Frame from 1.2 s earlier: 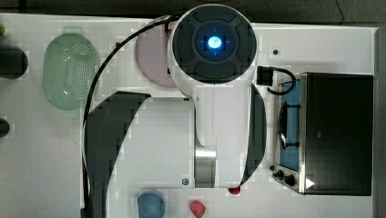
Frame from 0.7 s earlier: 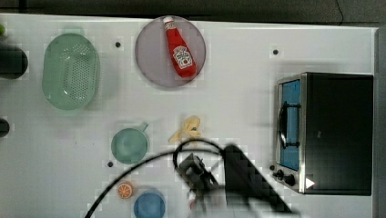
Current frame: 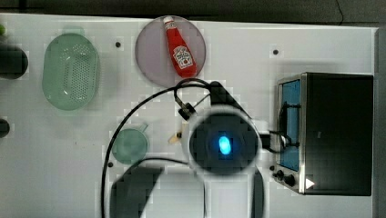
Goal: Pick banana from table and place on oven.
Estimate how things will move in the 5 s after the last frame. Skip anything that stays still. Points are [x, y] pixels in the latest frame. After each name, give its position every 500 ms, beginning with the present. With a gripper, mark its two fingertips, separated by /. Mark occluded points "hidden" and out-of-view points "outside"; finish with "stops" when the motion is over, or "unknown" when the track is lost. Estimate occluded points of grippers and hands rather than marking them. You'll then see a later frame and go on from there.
peeled yellow toy banana: [189, 129] [189, 129] [189, 129] hidden hidden hidden hidden [220, 115] [280, 122] [339, 130] [357, 131]
robot gripper: [199, 139]/[221, 120] [190, 127]/[208, 113] [183, 123]/[199, 112] [181, 129]/[193, 120] [182, 126]/[191, 120] [185, 125]/[194, 119] [190, 126]/[200, 118] [217, 128]/[229, 120] [281, 133]/[293, 126] [342, 138]/[352, 133] [355, 137]/[365, 131]

